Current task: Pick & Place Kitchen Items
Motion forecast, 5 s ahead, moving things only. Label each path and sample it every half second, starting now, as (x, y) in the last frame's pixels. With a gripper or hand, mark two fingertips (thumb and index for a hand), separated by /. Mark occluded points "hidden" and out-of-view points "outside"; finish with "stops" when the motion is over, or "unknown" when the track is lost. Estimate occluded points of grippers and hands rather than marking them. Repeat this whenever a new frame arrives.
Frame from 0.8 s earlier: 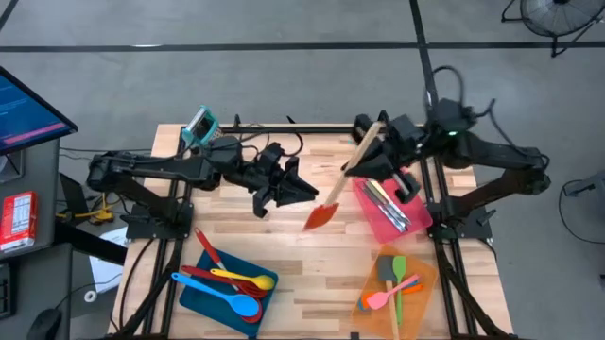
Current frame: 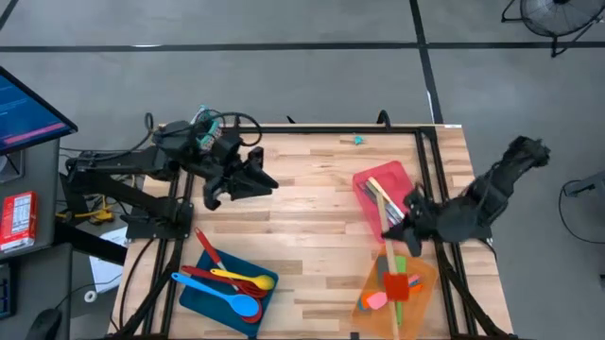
red spatula with wooden handle: (390, 257) (401, 278) (406, 278) stops
robot's left gripper: (277, 189)/(273, 193) (270, 186)/(265, 191) (272, 183)/(267, 188) (273, 181)/(268, 186) (273, 181)/(268, 186) (261, 172)/(256, 177) (218, 146)/(212, 151) (208, 116)/(208, 117) (240, 144)/(240, 144) (203, 147)/(203, 147) (221, 169)/(221, 169)
robot's right gripper: (383, 232)/(383, 232) (394, 254)/(394, 254) (401, 256)/(401, 256) (398, 256)/(399, 255) (397, 259)/(402, 256) (401, 267)/(412, 261) (399, 261)/(401, 257) (441, 165)/(440, 162) (468, 140)/(468, 139) (451, 155)/(451, 155) (420, 190)/(420, 190)

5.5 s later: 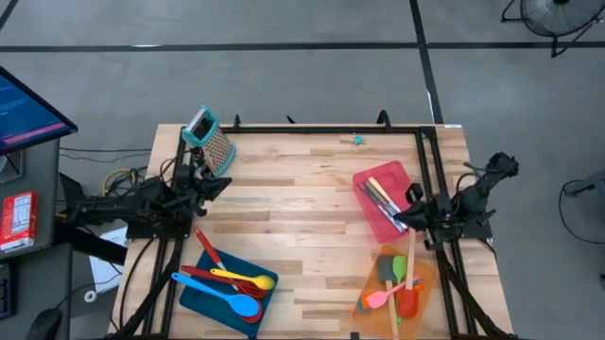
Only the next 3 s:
human hand: outside outside outside outside (13, 338)/(26, 328) (13, 338)/(31, 317) (16, 337)/(35, 313)

